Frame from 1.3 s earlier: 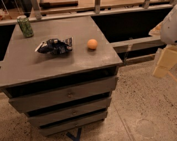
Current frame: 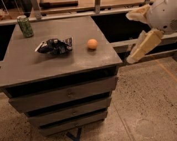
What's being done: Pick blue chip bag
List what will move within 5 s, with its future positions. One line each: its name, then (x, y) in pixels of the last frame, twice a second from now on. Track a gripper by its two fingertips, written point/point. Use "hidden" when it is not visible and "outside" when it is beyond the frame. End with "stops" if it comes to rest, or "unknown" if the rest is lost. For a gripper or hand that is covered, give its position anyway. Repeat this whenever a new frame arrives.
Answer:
robot gripper: (127, 16)/(130, 61) (103, 16)/(104, 61) (90, 17)/(89, 61) (84, 18)/(82, 61) (84, 19)/(79, 61) (82, 22)/(78, 59) (78, 24)/(76, 58) (74, 25)/(73, 56) (69, 28)/(69, 54) (65, 32)/(65, 52) (60, 36)/(61, 50)

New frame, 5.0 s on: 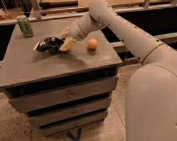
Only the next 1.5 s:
blue chip bag: (53, 45) (53, 44) (52, 42) (51, 33)
robot gripper: (60, 36)/(61, 50) (59, 36)/(59, 44) (58, 34)/(58, 38) (58, 25)/(58, 30)

